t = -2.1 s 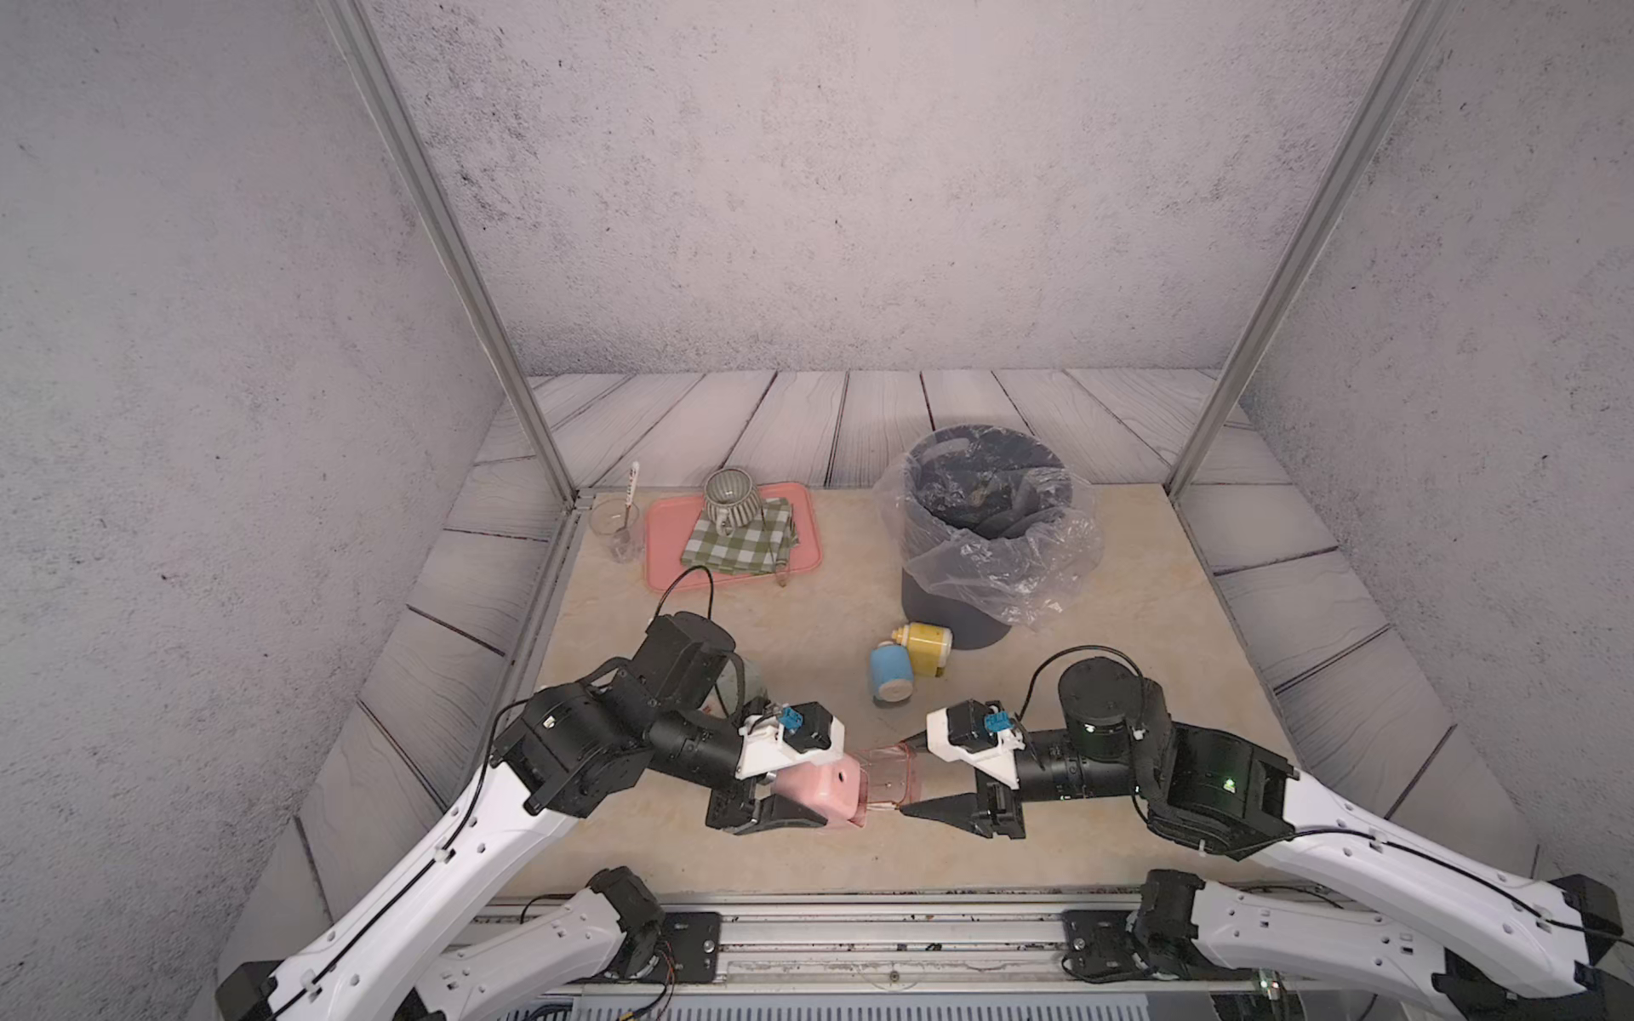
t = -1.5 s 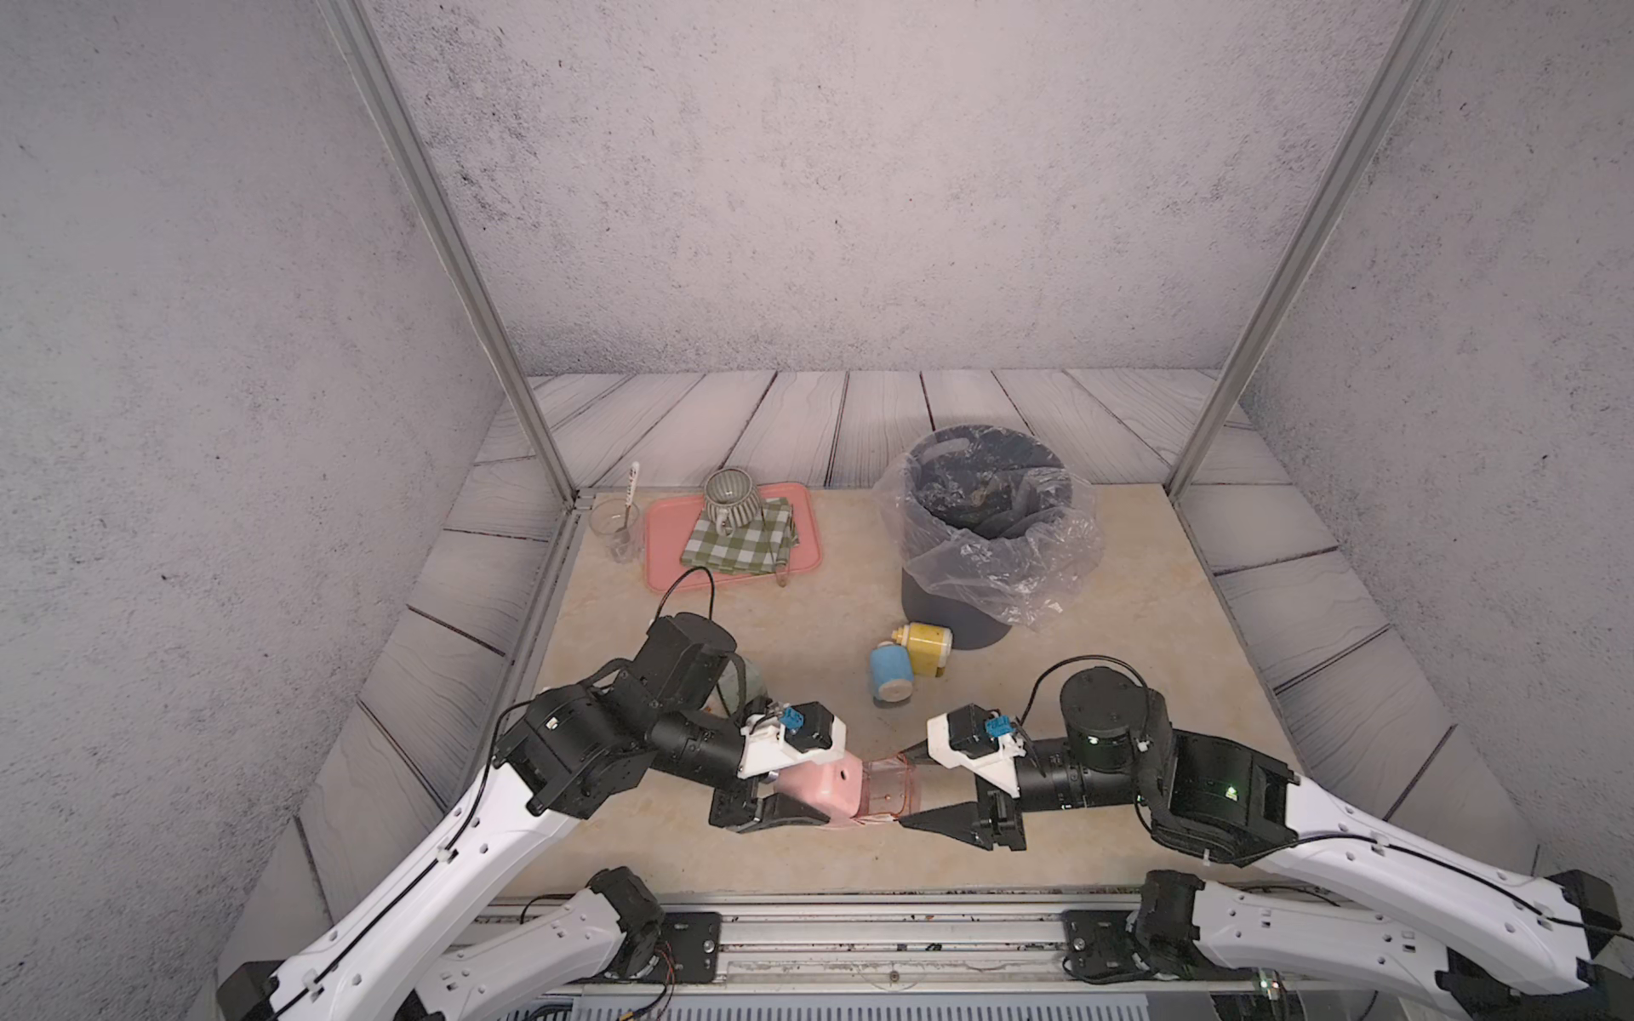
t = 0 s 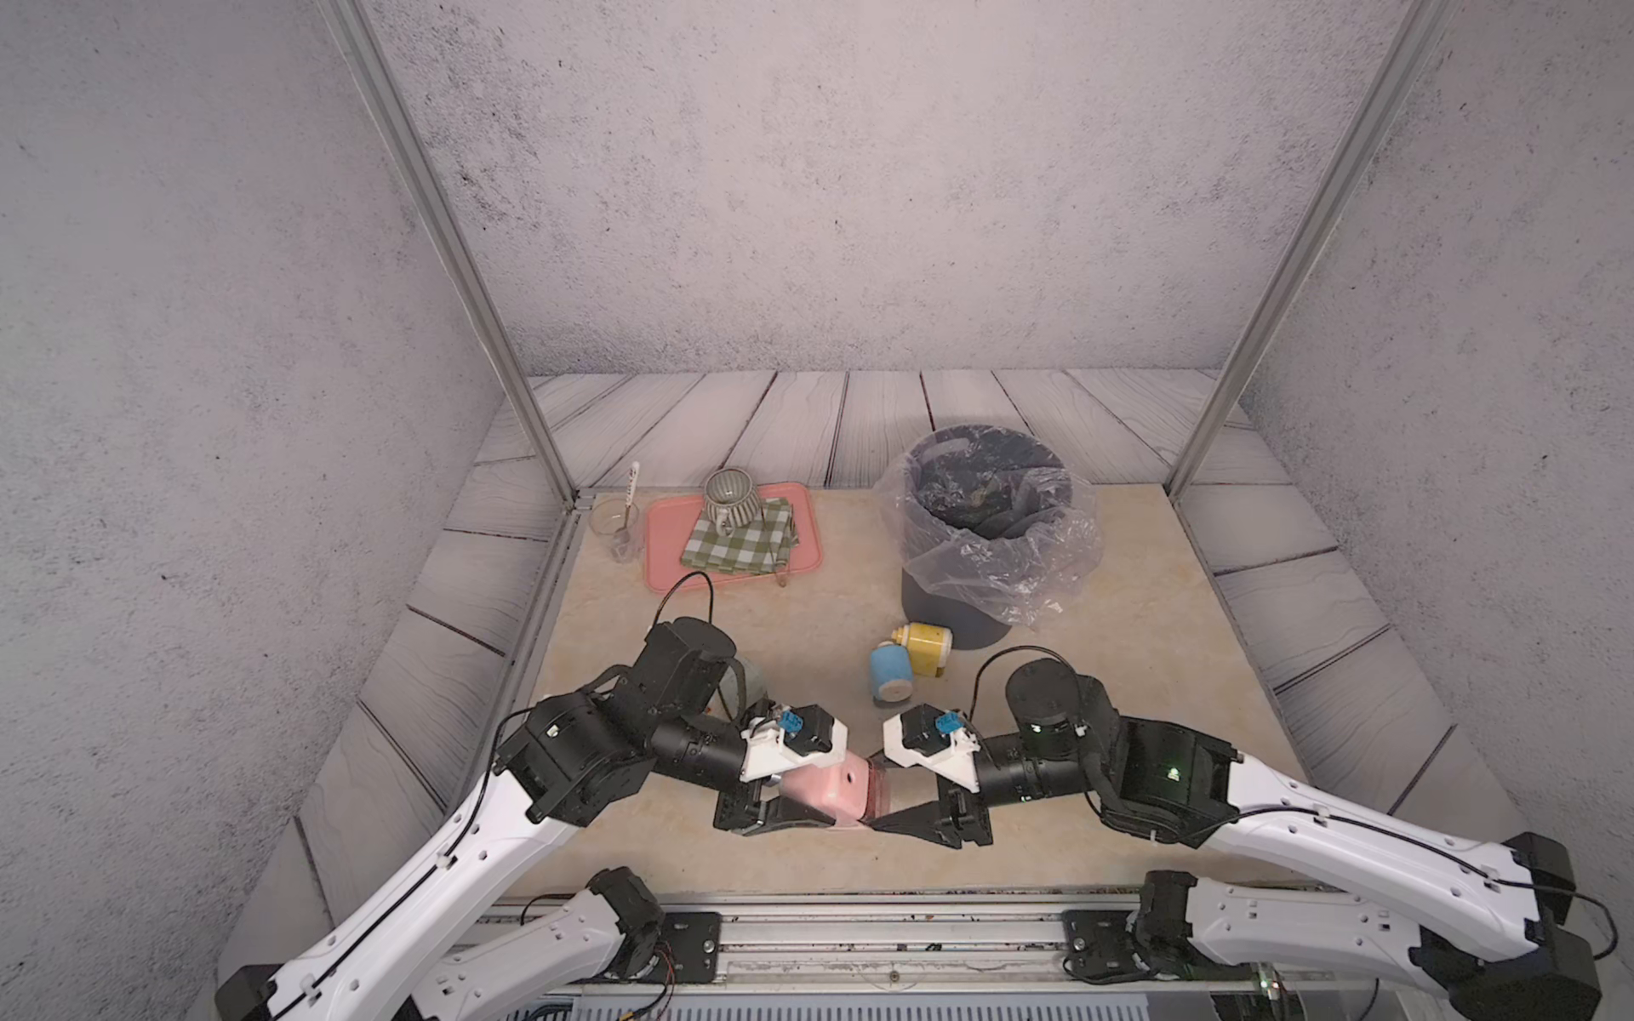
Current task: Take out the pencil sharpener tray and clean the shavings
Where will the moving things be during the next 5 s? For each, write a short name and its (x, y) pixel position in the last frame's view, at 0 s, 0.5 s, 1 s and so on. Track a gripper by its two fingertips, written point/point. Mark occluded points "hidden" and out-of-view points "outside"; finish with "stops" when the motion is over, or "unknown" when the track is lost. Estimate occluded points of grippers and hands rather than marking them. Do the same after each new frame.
pink pencil sharpener: (827, 786) (830, 786) (832, 786) (832, 789) (832, 791) hidden hidden hidden hidden (784, 735) (783, 735)
left gripper: (837, 822)/(840, 761) (837, 822)/(841, 761) (837, 822)/(842, 761) (837, 823)/(842, 762) (837, 824)/(842, 763) (808, 803)/(803, 748) (779, 781)/(763, 733) (781, 765)/(762, 723) (782, 748)/(760, 714) stops
right gripper: (868, 824)/(868, 761) (881, 813)/(881, 772) (894, 801)/(894, 784) (886, 799)/(886, 784) (878, 796)/(878, 784) (938, 767)/(951, 745) (998, 738)/(1024, 707) (951, 744)/(964, 710) (903, 750)/(903, 713) (866, 750)/(860, 712) (866, 724)/(882, 697)

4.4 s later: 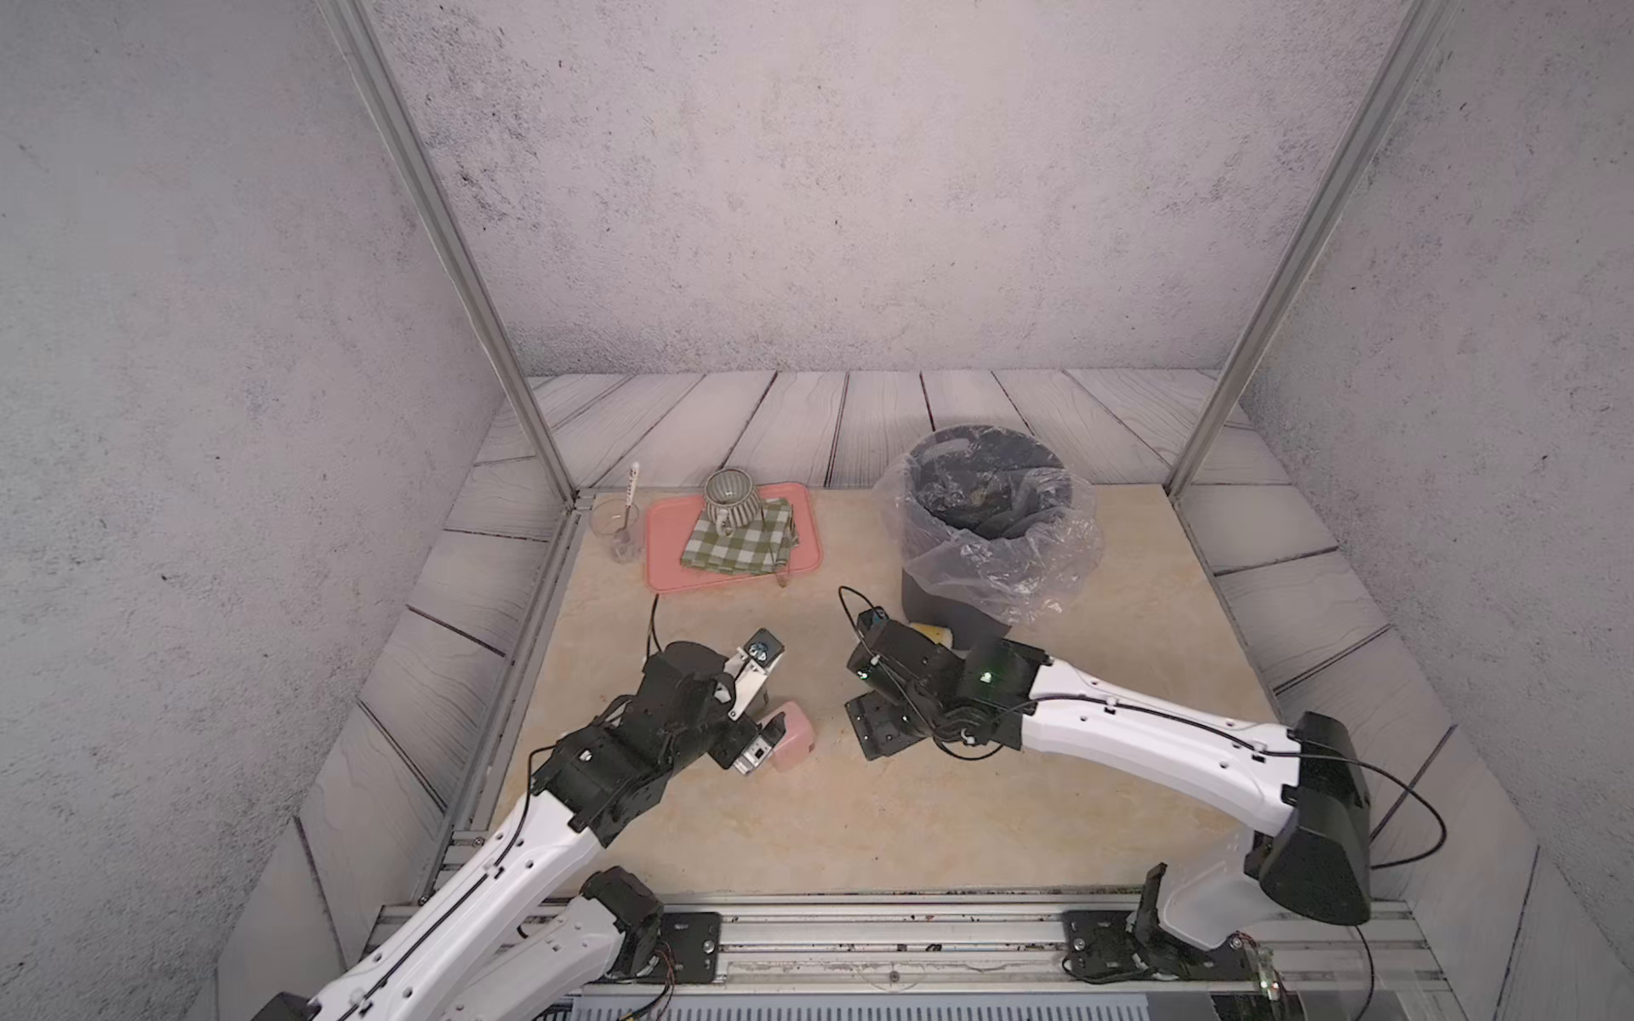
blue pencil sharpener: hidden hidden (891, 671) (891, 671) (891, 671) (891, 671) (891, 688) (891, 712) (883, 755) (873, 789) (872, 787)
left gripper: (784, 735)/(758, 707) (781, 746)/(754, 713) (777, 756)/(750, 720) (778, 762)/(748, 722) (780, 766)/(748, 722) (785, 774)/(752, 724) (791, 795)/(764, 738) (798, 820)/(779, 755) (798, 837)/(785, 767) stops
right gripper: (866, 756)/(855, 715) (866, 729)/(878, 700) (866, 702)/(900, 685) (864, 692)/(909, 679) (864, 690)/(909, 679) (867, 691)/(909, 679) (882, 712)/(894, 685) (899, 740)/(876, 695) (890, 782)/(874, 732) (876, 814)/(868, 763) (876, 812)/(868, 762)

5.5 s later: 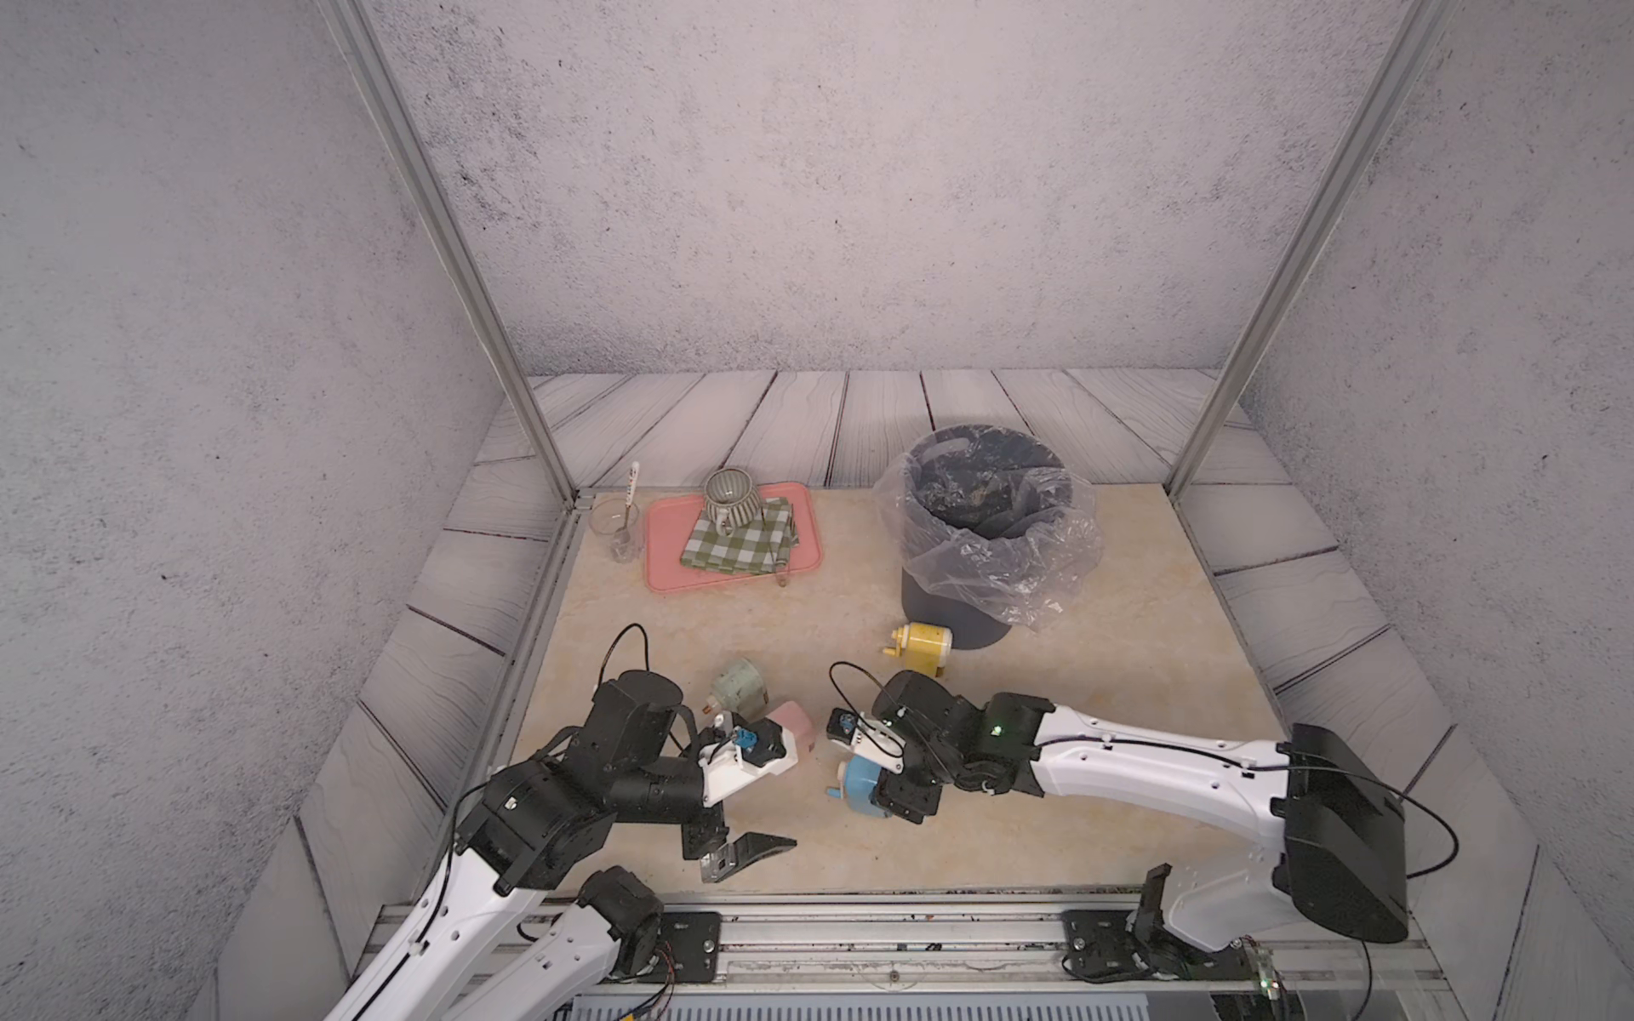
blue pencil sharpener: (871, 786) (873, 786) (874, 785) (876, 779) (876, 768) (855, 785) (834, 801) (817, 814) stops
left gripper: (799, 842)/(786, 771) (825, 831)/(822, 765) (859, 823)/(867, 761) (874, 816)/(886, 757) (871, 794)/(881, 748) (854, 813)/(864, 764) (838, 832)/(848, 781) (825, 848)/(835, 793) stops
right gripper: (876, 809)/(868, 761) (925, 767)/(940, 725) (971, 738)/(1013, 706) (998, 727)/(1042, 704) (998, 727)/(1044, 704) (963, 755)/(1002, 715) (927, 782)/(960, 726) (892, 813)/(918, 741) (858, 855)/(876, 771) (840, 853)/(859, 770) (834, 852)/(854, 770)

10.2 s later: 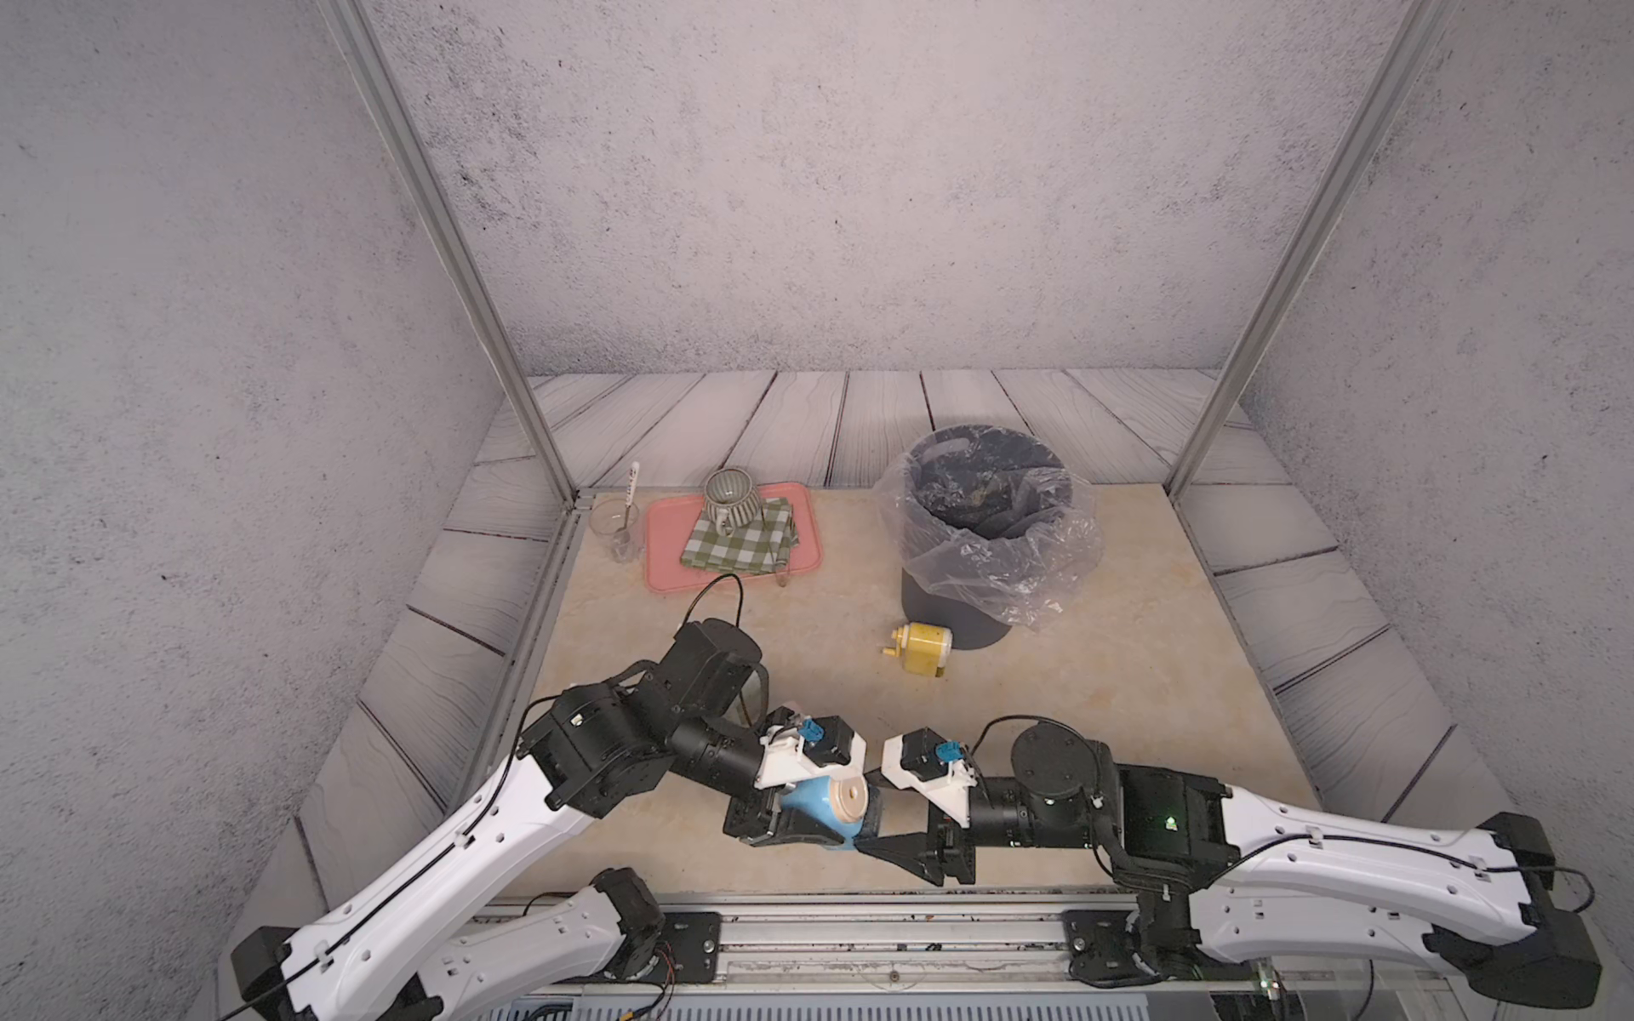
blue pencil sharpener: (827, 801) (830, 801) (828, 803) (824, 813) (820, 817) (820, 819) (819, 820) (815, 824) stops
clear blue sharpener tray: (863, 809) (866, 807) (882, 805) (906, 789) (937, 771) (951, 718) (960, 610) (1003, 470) (1003, 459) stops
left gripper: (842, 840)/(845, 776) (845, 840)/(845, 776) (845, 842)/(845, 778) (839, 851)/(842, 787) (835, 855)/(840, 792) (835, 855)/(840, 793) (834, 856)/(839, 795) (830, 860)/(836, 798) stops
right gripper: (853, 845)/(866, 771) (860, 842)/(868, 776) (880, 840)/(888, 774) (911, 822)/(922, 760) (941, 803)/(956, 746) (948, 750)/(973, 699) (947, 637)/(981, 597) (996, 488)/(1014, 459) (1016, 471)/(1016, 446) (1006, 484)/(1024, 440) (1006, 481)/(1024, 433)

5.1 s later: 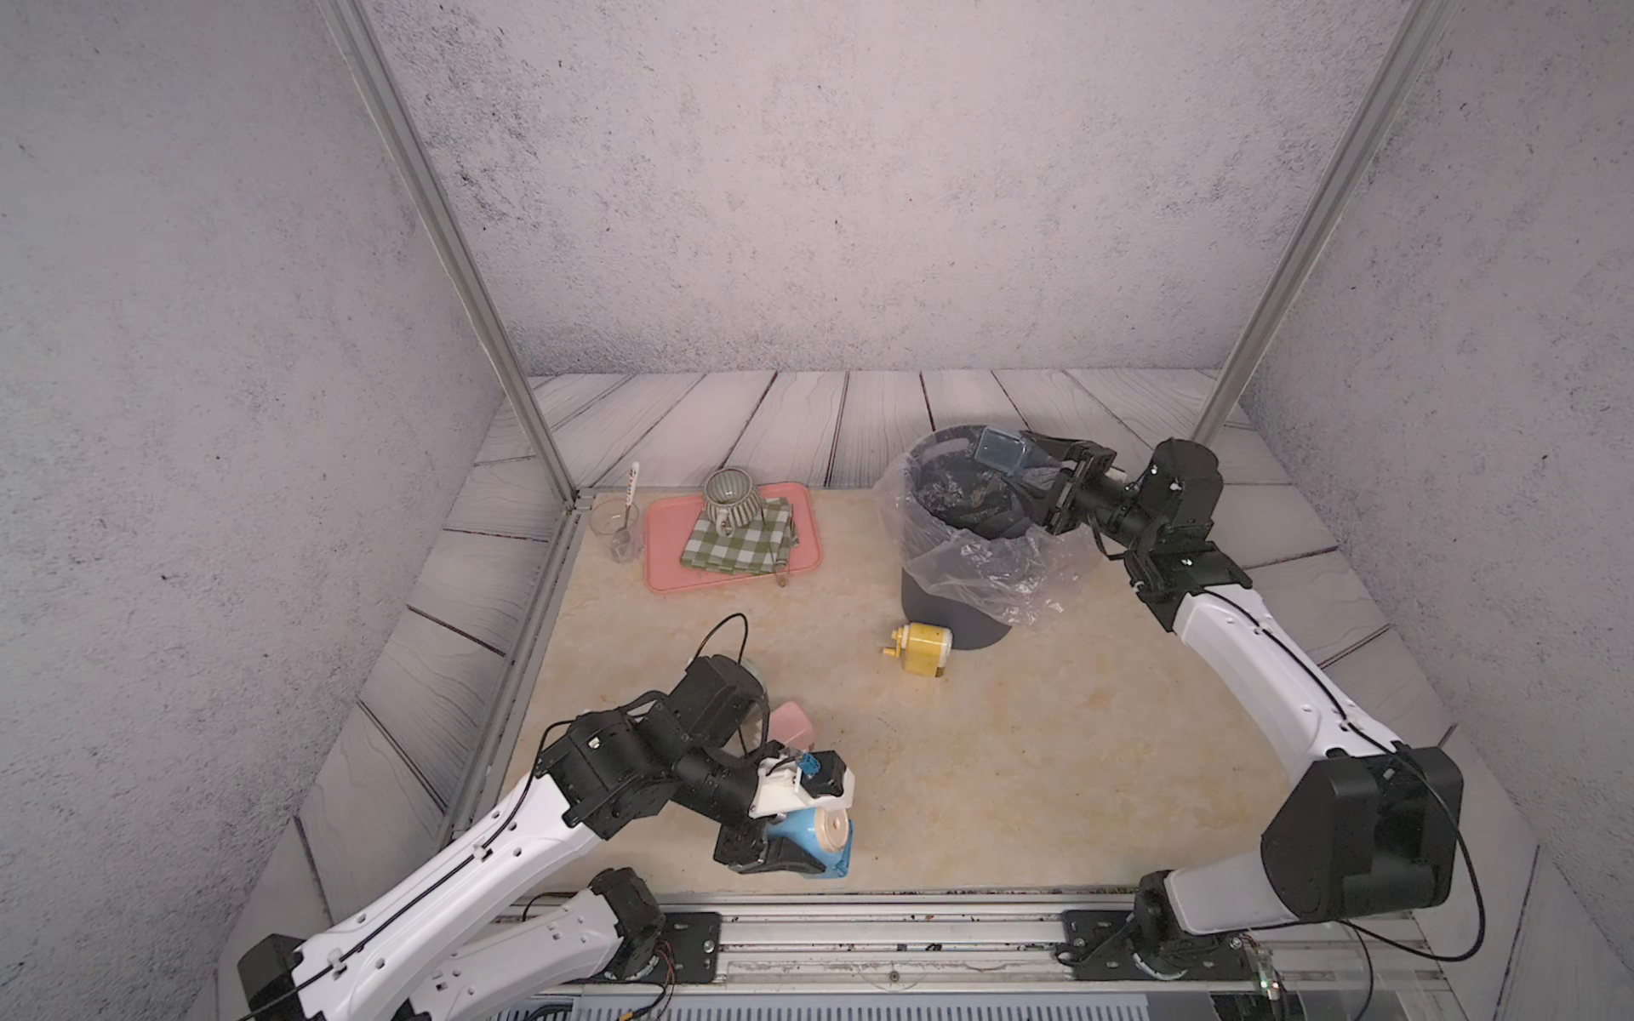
blue pencil sharpener: (812, 835) (811, 832) (807, 832) (809, 832) (811, 830) (814, 825) (826, 815) (837, 804) stops
clear blue sharpener tray: (1001, 452) (988, 442) (998, 434) (1002, 440) (1003, 484) (1016, 603) (1006, 698) (976, 760) (930, 792) (901, 794) (894, 807)
left gripper: (825, 868)/(832, 807) (825, 866)/(832, 804) (823, 867)/(828, 804) (824, 866)/(829, 804) (825, 864)/(831, 801) (828, 862)/(835, 797) (842, 853)/(846, 787) (852, 840)/(853, 776) stops
right gripper: (1006, 480)/(1024, 431) (993, 473)/(1008, 422) (1003, 464)/(1021, 414) (1008, 469)/(1025, 420) (1009, 509)/(1025, 467) (1018, 626)/(1043, 589) (1015, 732)/(1030, 677) (994, 793)/(995, 729) (947, 826)/(944, 759) (917, 827)/(914, 758) (906, 840)/(904, 773)

